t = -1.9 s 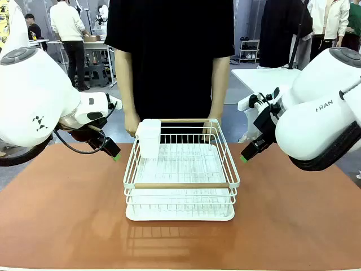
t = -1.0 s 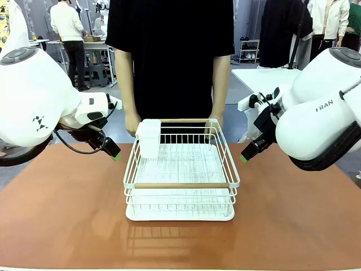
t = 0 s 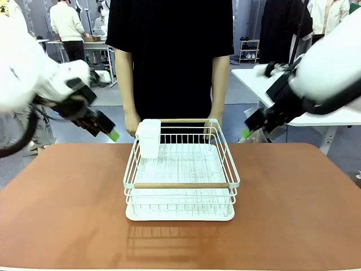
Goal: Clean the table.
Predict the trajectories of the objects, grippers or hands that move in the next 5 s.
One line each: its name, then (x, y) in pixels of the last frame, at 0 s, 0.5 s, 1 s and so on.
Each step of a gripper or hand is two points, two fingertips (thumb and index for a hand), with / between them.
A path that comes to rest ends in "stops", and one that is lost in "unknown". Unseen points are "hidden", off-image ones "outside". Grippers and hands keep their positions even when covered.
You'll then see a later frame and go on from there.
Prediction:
lint roller with pink handle: hidden (286, 97) (286, 97) (286, 97) (286, 97) (286, 97) (286, 97) (286, 97) (286, 97) (288, 96) (287, 81)
hand on the left: (139, 134)/(135, 138) (139, 134)/(135, 138) (139, 134)/(135, 138) (139, 134)/(135, 138) (139, 134)/(135, 138) (138, 135)/(134, 138) (138, 136)/(134, 140) (143, 140)/(137, 144) (168, 139)/(162, 143) (190, 133)/(184, 136) (178, 133)/(172, 137)
hand on the right: (204, 138)/(208, 141) (204, 138)/(208, 141) (204, 138)/(208, 141) (204, 138)/(208, 141) (203, 138)/(207, 140) (202, 137)/(206, 140) (209, 126)/(213, 129) (232, 103)/(237, 105) (266, 88)/(274, 90) (284, 91)/(292, 92) (283, 81)/(292, 82)
robot's left gripper: (118, 139)/(100, 134) (45, 118)/(38, 132) (11, 126)/(10, 147) (8, 123)/(7, 145) (8, 119)/(8, 142) (10, 120)/(10, 142) (10, 120)/(10, 142) (10, 120)/(10, 142) (5, 119)/(4, 145) outside outside
robot's right gripper: (268, 129)/(246, 132) (320, 113)/(304, 96) outside outside outside outside outside outside outside outside outside

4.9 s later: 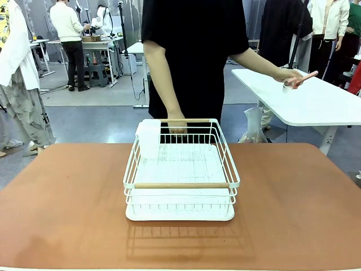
lint roller with pink handle: (297, 82) (247, 80) (248, 86) (289, 88) (287, 92) (286, 95) (285, 97) stops
hand on the left: (186, 133)/(180, 137) (147, 132)/(142, 136) (139, 134)/(134, 138) (158, 130)/(152, 135) (157, 130)/(151, 135) (155, 130)/(150, 135) (153, 131)/(148, 135) (151, 131)/(145, 136) (148, 131)/(142, 136) stops
hand on the right: (291, 82)/(301, 82) (249, 77)/(258, 78) (248, 82)/(260, 84) (289, 83)/(300, 82) (288, 86)/(299, 86) (286, 90)/(297, 89) (285, 92)/(296, 92) stops
robot's right gripper: outside outside outside outside outside outside outside (328, 105)/(321, 70) (334, 103)/(327, 69) (318, 105)/(307, 74) (308, 103)/(297, 74)

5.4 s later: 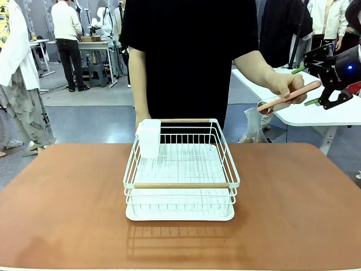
hand on the left: (149, 132)/(143, 136) (149, 132)/(143, 136) (149, 132)/(143, 136) (148, 132)/(142, 136) (147, 132)/(141, 136) (146, 132)/(140, 136) (145, 132)/(139, 136) (143, 132)/(138, 136) (143, 131)/(138, 136) (142, 138)/(136, 144) (142, 140)/(135, 146)
hand on the right: (285, 95)/(297, 93) (286, 96)/(297, 93) (286, 94)/(297, 90) (270, 105)/(279, 103) (250, 120)/(256, 120) (230, 135)/(234, 138) (218, 137)/(222, 140) (213, 135)/(218, 139) (212, 136)/(217, 139) (214, 143)/(223, 146) (217, 145)/(228, 148)
robot's right gripper: (305, 102)/(295, 74) (297, 93)/(295, 88) stops

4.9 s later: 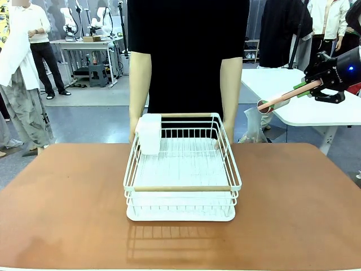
white wire dish rack: (182, 169) (183, 147) (179, 110) (175, 108) (176, 100) (169, 89) (165, 85) (168, 85) (171, 85) (175, 85) (175, 85)
lint roller with pink handle: (286, 98) (286, 98) (286, 98) (286, 98) (286, 98) (283, 118) (269, 143) (260, 156) (256, 163) (253, 170) (243, 171)
hand on the left: (142, 143)/(134, 150) (145, 123)/(138, 131) (147, 99)/(141, 106) (145, 98)/(140, 105) (146, 92)/(141, 102) (140, 86)/(137, 95) (140, 83)/(136, 92) (143, 82)/(139, 92) (146, 82)/(142, 91) stops
hand on the right: (216, 148)/(228, 151) (216, 126)/(226, 132) (206, 99)/(220, 107) (205, 97)/(217, 104) (203, 93)/(214, 99) (191, 85)/(202, 91) (189, 81)/(200, 89) (193, 80)/(204, 89) (196, 80)/(206, 88) (199, 80)/(209, 88) (199, 80)/(209, 88)
robot's right gripper: (299, 95)/(296, 88) (299, 95)/(296, 88) (299, 95)/(296, 88) (299, 95)/(296, 88) (299, 95)/(296, 88) (300, 115)/(295, 110) (277, 136)/(272, 131) (275, 144)/(270, 139) (272, 152)/(267, 147) (266, 160)/(262, 156) (263, 168)/(258, 165)

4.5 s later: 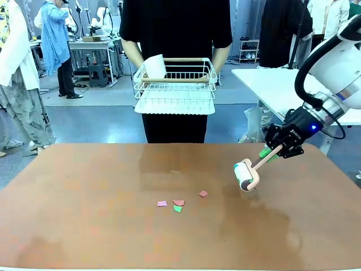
lint roller with pink handle: (253, 170) (243, 171) (234, 173) (225, 174) (216, 176) (206, 177) (197, 179) (188, 180) (179, 181) (169, 183) (160, 184)
red oblong paper scrap: (179, 203) (175, 202) (171, 202) (167, 201) (163, 201) (159, 201) (155, 200) (152, 200) (148, 199) (144, 199) (140, 198)
pink paper scrap: (162, 203) (161, 203) (161, 202) (160, 201) (159, 201) (159, 200) (158, 200) (157, 199) stops
robot's right gripper: (266, 160)/(262, 156) (263, 168)/(258, 165) (246, 173)/(242, 169) (223, 177)/(219, 173) (221, 177)/(217, 173) (221, 177)/(217, 173) (220, 176)/(216, 172) (202, 177)/(198, 173) (184, 179)/(180, 176) (169, 181)/(165, 178) (169, 181)/(165, 178)

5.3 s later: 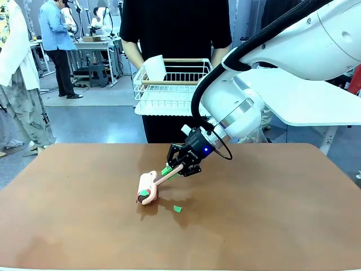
lint roller with pink handle: (155, 185) (159, 183) (192, 169) (232, 180) (225, 191) (206, 200) (192, 204) (180, 204) (170, 205) (171, 203) (175, 196)
red square paper scrap: hidden hidden hidden hidden hidden hidden hidden hidden (154, 207) (155, 206) (162, 199)
red oblong paper scrap: (138, 198) (145, 194) (177, 181) (218, 194) (213, 204) (196, 211) (184, 217) (174, 222) (167, 225) (168, 224) (172, 218)
pink paper scrap: (155, 197) (159, 198) (193, 187) (235, 199) (225, 211) (202, 221) (183, 223) (168, 219) (155, 216) (157, 214) (165, 208)
green paper scrap: (178, 209) (178, 209) (178, 209) (178, 209) (178, 209) (178, 209) (175, 207) (169, 203) (165, 200) (165, 200) hidden
robot's right gripper: (169, 181)/(165, 178) (167, 178)/(163, 174) (211, 159)/(207, 155) (249, 170)/(244, 166) (255, 191)/(250, 188) (227, 193)/(222, 190) (191, 198)/(186, 195) (190, 199)/(185, 195) (190, 199)/(185, 195) (187, 197)/(183, 193) (187, 190)/(183, 186)

